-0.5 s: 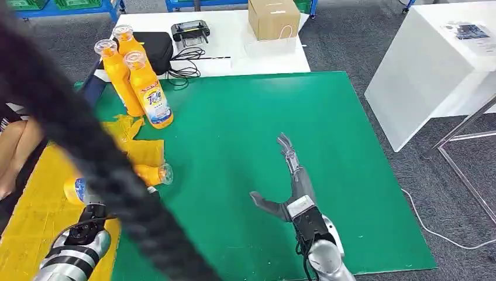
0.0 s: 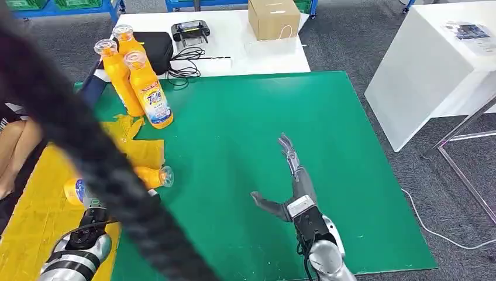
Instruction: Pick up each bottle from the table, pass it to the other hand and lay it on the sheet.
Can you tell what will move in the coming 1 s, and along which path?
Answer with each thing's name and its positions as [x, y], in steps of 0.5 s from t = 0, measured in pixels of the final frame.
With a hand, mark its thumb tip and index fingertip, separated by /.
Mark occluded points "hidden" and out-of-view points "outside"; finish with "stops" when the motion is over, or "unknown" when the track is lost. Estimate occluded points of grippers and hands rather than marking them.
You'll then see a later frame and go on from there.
orange detergent bottle: [116, 184] [145, 163] [151, 151]
left robot hand: [130, 183]/[113, 168] [133, 184]/[92, 140] [140, 190]/[100, 147]
right robot hand: [252, 193]/[280, 138] [259, 208]/[286, 156] [263, 210]/[290, 158]

